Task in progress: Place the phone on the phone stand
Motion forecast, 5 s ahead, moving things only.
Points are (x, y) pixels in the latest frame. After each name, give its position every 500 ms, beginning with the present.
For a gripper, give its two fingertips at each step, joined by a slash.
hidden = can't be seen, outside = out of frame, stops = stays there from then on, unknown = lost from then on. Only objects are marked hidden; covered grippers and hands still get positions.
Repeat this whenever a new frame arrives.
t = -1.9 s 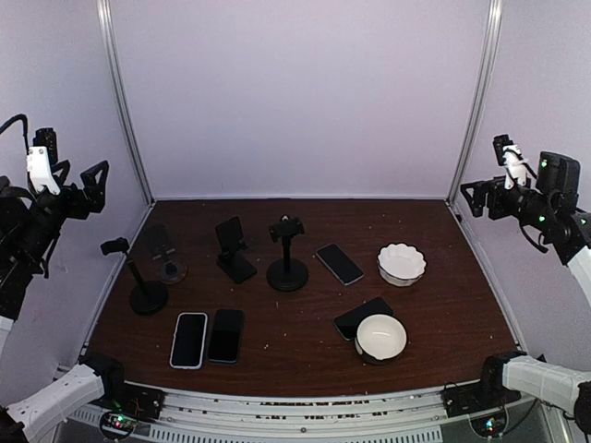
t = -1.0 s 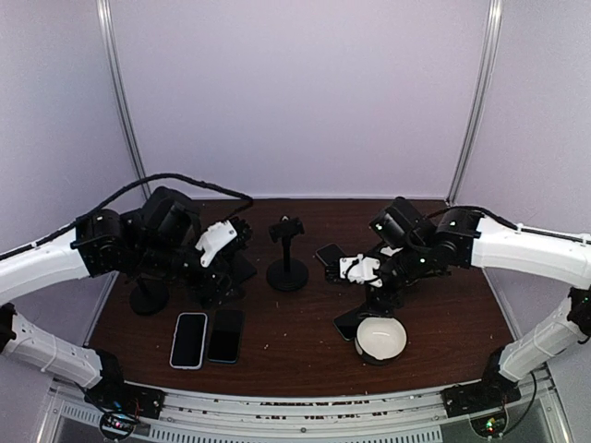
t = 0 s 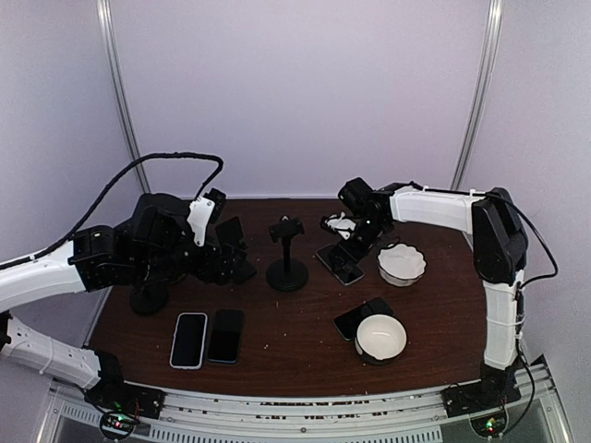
black phone with silver rim: (340, 264) (340, 264) (340, 264) (340, 264) (341, 265) (344, 262) (340, 274) (341, 274) (341, 275) (340, 276) (342, 280)
robot's left gripper: (213, 241)/(244, 255) (208, 238)/(241, 251) (208, 237)/(241, 250) (209, 236)/(242, 250) (215, 239)/(247, 253) (228, 234)/(261, 247) stops
robot's right gripper: (334, 271)/(356, 252) (332, 275)/(355, 258) (335, 279)/(357, 263) (337, 278)/(358, 264) (341, 280)/(360, 267) (342, 266)/(360, 254) (334, 280)/(357, 264) (333, 281)/(355, 266) (334, 286)/(355, 267) (335, 286)/(350, 271) (337, 289)/(352, 274)

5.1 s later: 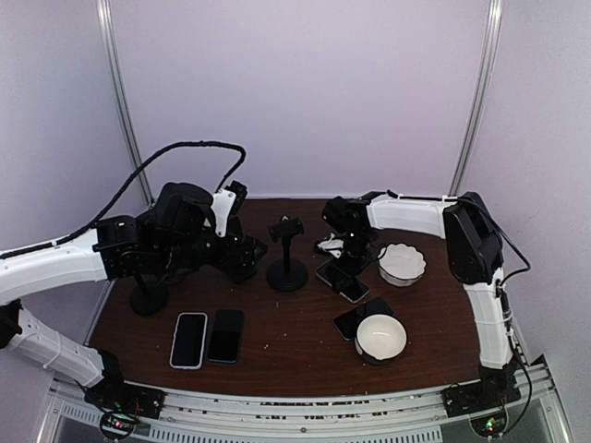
black phone with silver rim: (343, 281) (347, 277) (348, 275) (348, 275) (348, 275) (348, 275) (350, 276) (356, 230) (350, 215) (340, 209) (335, 213)
robot's left gripper: (233, 235)/(265, 248) (244, 234)/(276, 247) (255, 215)/(286, 225) (251, 228)/(282, 239) (251, 229)/(281, 240) (250, 232)/(280, 243) (253, 235)/(283, 246) (264, 212)/(288, 215) (307, 198)/(325, 196) (329, 201)/(333, 200) (329, 202)/(330, 202)
robot's right gripper: (337, 290)/(352, 275) (345, 263)/(352, 255) (337, 265)/(357, 242) (341, 283)/(359, 260) (342, 286)/(359, 264) (340, 284)/(355, 266) (342, 281)/(355, 266) (347, 235)/(362, 219) (340, 221)/(356, 204) (327, 216)/(344, 197) (329, 219)/(349, 193)

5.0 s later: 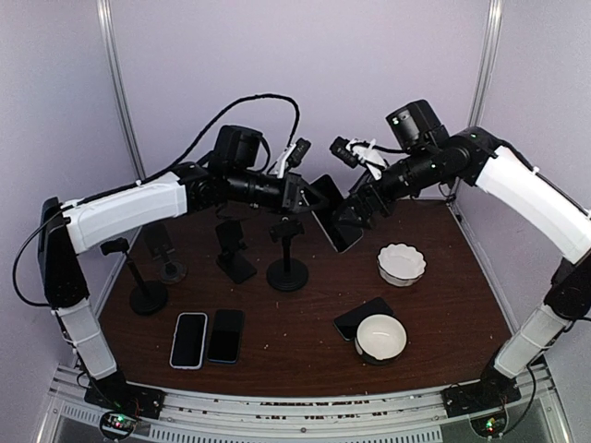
black phone with silver rim: (334, 213) (316, 221) (315, 222) (314, 220) (298, 229) (260, 242) (244, 250) (246, 253) (248, 258) (245, 260) (240, 256)
black round-base clamp phone stand: (287, 256) (287, 256) (287, 256) (287, 256) (287, 256) (287, 256) (287, 256) (287, 256) (288, 259) (288, 280) (285, 305)
robot's left gripper: (325, 204)/(326, 204) (305, 214)/(305, 214) (308, 208)/(308, 212) (311, 198)/(312, 199) (290, 212)/(290, 213) (245, 226)/(245, 227) (243, 232)/(243, 234) (246, 236)/(247, 237) (252, 241)/(252, 242) (245, 243)/(245, 244) (242, 239)/(242, 240)
robot's right gripper: (335, 219)/(353, 193) (340, 241)/(340, 223) (330, 248)/(330, 247) (330, 239)/(330, 238) (342, 211)/(344, 199) (305, 229)/(309, 213) (302, 233)/(304, 220) (294, 236)/(296, 224) (294, 235)/(295, 227) (299, 253)/(300, 246) (300, 291)/(297, 277)

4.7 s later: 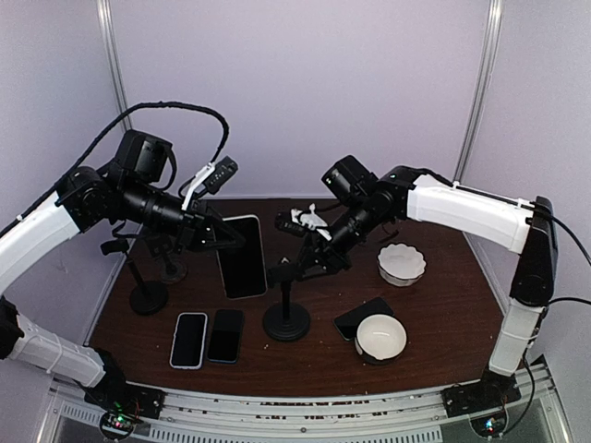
black phone with silver rim: (241, 257) (238, 255) (235, 253) (235, 253) (238, 256) (250, 260) (269, 266) (294, 274) (293, 276) (287, 277) (284, 278)
robot's left gripper: (243, 240)/(243, 241) (239, 237)/(240, 239) (236, 236)/(236, 237) (237, 236)/(237, 237) (238, 238)/(238, 240) (239, 240)/(239, 242) (271, 254)/(271, 256) (300, 268)/(300, 270) (291, 262)/(290, 264) (284, 265)/(284, 267) (281, 268)/(281, 270)
robot's right gripper: (298, 277)/(297, 269) (305, 293)/(300, 275) (304, 293)/(298, 275) (308, 290)/(302, 273) (305, 290)/(300, 271) stops

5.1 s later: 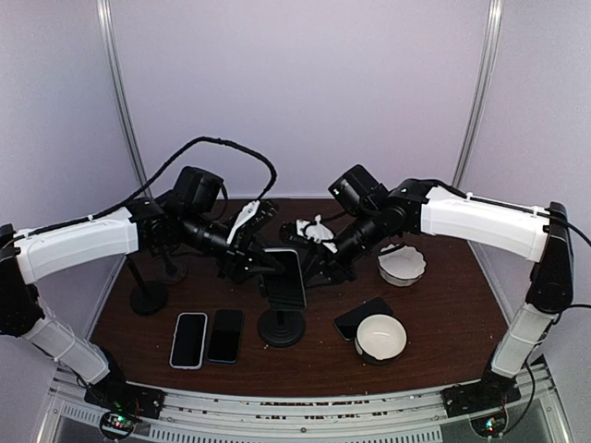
black phone with silver rim: (284, 279) (284, 277) (281, 268) (280, 269) (279, 278) (278, 280) (280, 279) (304, 238) (330, 205) (337, 205) (338, 208)
black round-base clamp phone stand: (281, 309) (281, 309) (280, 306) (280, 305) (279, 309) (279, 310) (280, 310) (304, 273) (330, 239) (337, 237) (338, 238)
robot's left gripper: (281, 268)/(281, 270) (281, 265)/(281, 266) (279, 253)/(280, 254) (280, 254)/(281, 255) (272, 246)/(284, 272) (225, 200)/(245, 231) (215, 204)/(239, 231) (214, 203)/(237, 230) (217, 207)/(241, 234) (218, 211)/(242, 238) (205, 206)/(236, 227)
robot's right gripper: (304, 286)/(303, 278) (308, 285)/(307, 276) (305, 281)/(305, 272) (301, 292)/(302, 274) (321, 301)/(320, 278) (298, 276)/(295, 255) (289, 271)/(288, 268) (317, 221)/(317, 219) (342, 191)/(343, 189) (343, 194)/(348, 186) (348, 185)/(358, 169)

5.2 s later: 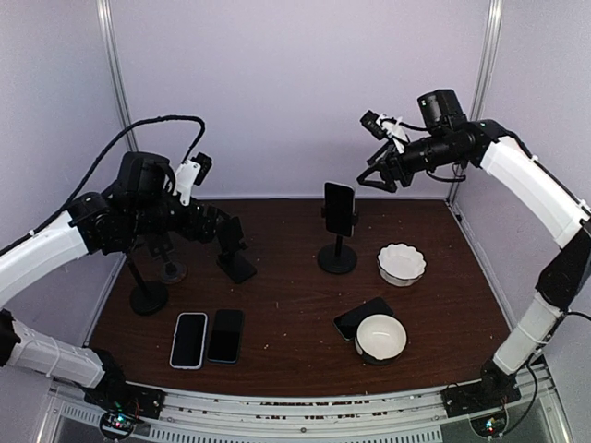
phone in lavender case: (188, 341) (188, 341) (188, 341) (188, 341) (188, 341) (189, 340) (192, 340) (195, 331) (212, 305) (249, 274) (276, 256)
robot's left gripper: (199, 205)/(228, 219) (241, 237)/(258, 247) (242, 285)/(262, 295) (179, 338)/(215, 341) (168, 355)/(204, 354) (168, 357)/(203, 358) (178, 355)/(208, 357) (172, 348)/(202, 353) (184, 320)/(214, 328) (238, 281)/(269, 293) (256, 271)/(286, 286)
robot's right gripper: (360, 181)/(370, 164) (371, 271)/(377, 253) (357, 297)/(360, 276) (353, 300)/(355, 278) (351, 303)/(353, 281) (350, 305)/(352, 282) (350, 305)/(352, 283) (349, 305)/(350, 283) (342, 280)/(345, 259) (310, 256)/(320, 246) (288, 237)/(300, 236)

